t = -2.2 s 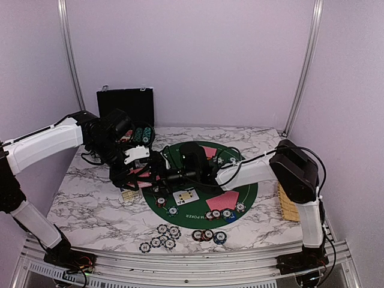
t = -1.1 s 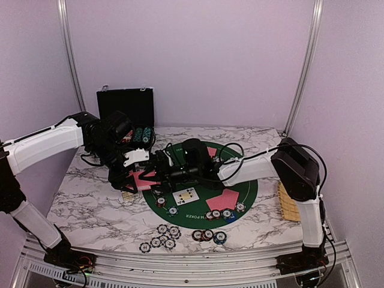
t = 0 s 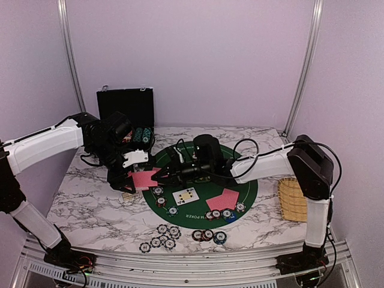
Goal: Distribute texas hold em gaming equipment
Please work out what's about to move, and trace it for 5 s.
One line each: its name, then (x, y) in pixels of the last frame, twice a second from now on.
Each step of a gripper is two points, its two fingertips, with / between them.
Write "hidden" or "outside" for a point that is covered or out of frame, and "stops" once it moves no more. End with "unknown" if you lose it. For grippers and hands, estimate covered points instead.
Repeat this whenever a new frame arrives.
red-backed black ten card: (145, 179) (161, 173) (185, 156) hidden hidden hidden hidden (191, 180) stops
robot's right gripper: (153, 178)/(153, 179) (163, 175)/(163, 175) (192, 147)/(192, 147) (196, 162)/(196, 162) (191, 170)/(191, 170) (185, 188)/(189, 179) (187, 164)/(201, 153) (183, 200)/(191, 197) (181, 207)/(188, 205) (185, 198)/(191, 196) (189, 189)/(195, 188)

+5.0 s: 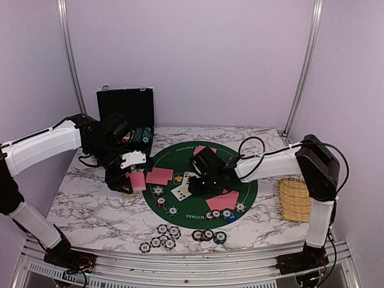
red-backed card with pale face: (136, 180) (136, 179) (137, 178) (138, 177) (138, 177) (139, 177) (141, 177) (145, 177) (165, 171) hidden hidden
robot's right gripper: (189, 189)/(195, 188) (164, 176)/(176, 180) (149, 180)/(159, 190) (134, 176)/(141, 189) (131, 179)/(139, 191) (138, 176)/(144, 185) (145, 174)/(147, 179) (152, 174)/(152, 174) (173, 167)/(173, 167) (202, 143)/(202, 143) (206, 165)/(206, 165)

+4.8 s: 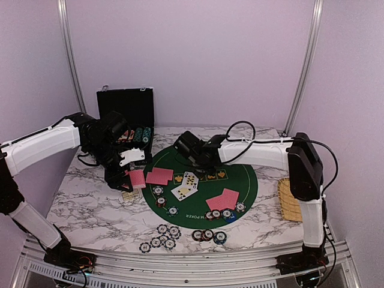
robot's right gripper: (206, 162)/(206, 162) (204, 168)/(204, 168) (196, 181)/(200, 174) (190, 175)/(204, 162) (174, 159)/(192, 159) (154, 175)/(167, 185) (142, 176)/(152, 187) (133, 177)/(142, 190) (128, 178)/(136, 190) (138, 175)/(143, 184) (144, 175)/(150, 184)

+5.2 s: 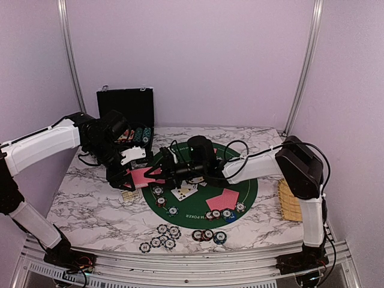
red-backed playing card: (142, 176) (150, 174) (163, 172) (193, 172) (212, 173) (213, 176) (213, 176) (213, 176) (213, 176) hidden hidden
robot's right gripper: (146, 175)/(150, 182) (150, 173)/(151, 174) (169, 170)/(169, 170) (207, 160)/(207, 160) (220, 176)/(220, 176) (220, 173)/(223, 174) (218, 172)/(226, 176) (178, 159)/(188, 167) (148, 176)/(156, 185) (133, 175)/(140, 185) (135, 177)/(141, 186)

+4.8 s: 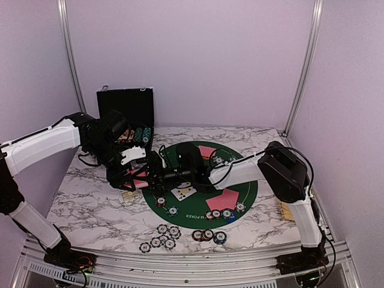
deck of red-backed cards: (137, 178) (137, 178) (137, 178) (137, 178) (137, 178) (136, 179) (131, 181) (113, 186) (104, 186) stops
red-backed playing card: (137, 176) (141, 176) (143, 176) (163, 173) (187, 171) (212, 172) (212, 175) stops
robot's left gripper: (132, 176)/(134, 190) (131, 176)/(133, 190) (131, 176)/(133, 190) (131, 176)/(133, 190) (131, 176)/(133, 189) (131, 176)/(133, 190) (129, 179)/(131, 192) (104, 187)/(109, 198) (98, 186)/(104, 196) stops
robot's right gripper: (133, 178)/(140, 187) (143, 175)/(148, 182) (147, 175)/(148, 177) (160, 174)/(160, 174) (201, 160)/(201, 160) (217, 173)/(217, 173) (216, 171)/(224, 175) (219, 157)/(233, 162) (226, 164)/(243, 170) (230, 163)/(248, 169) (232, 164)/(250, 171)

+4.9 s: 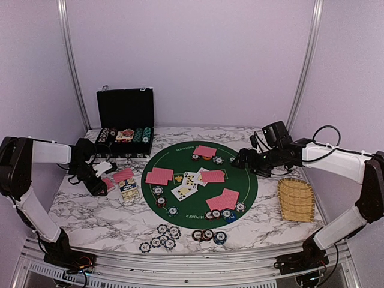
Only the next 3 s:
robot's left gripper: (100, 184)/(106, 194) (99, 185)/(106, 194) (96, 182)/(106, 197) (95, 150)/(109, 162) (97, 155)/(114, 162) (91, 159)/(110, 164) (84, 159)/(103, 162)
robot's right gripper: (232, 164)/(250, 171) (232, 164)/(250, 171) (233, 163)/(251, 170) (248, 153)/(268, 159) (284, 163)/(306, 168) (295, 165)/(316, 172) (296, 159)/(317, 166)

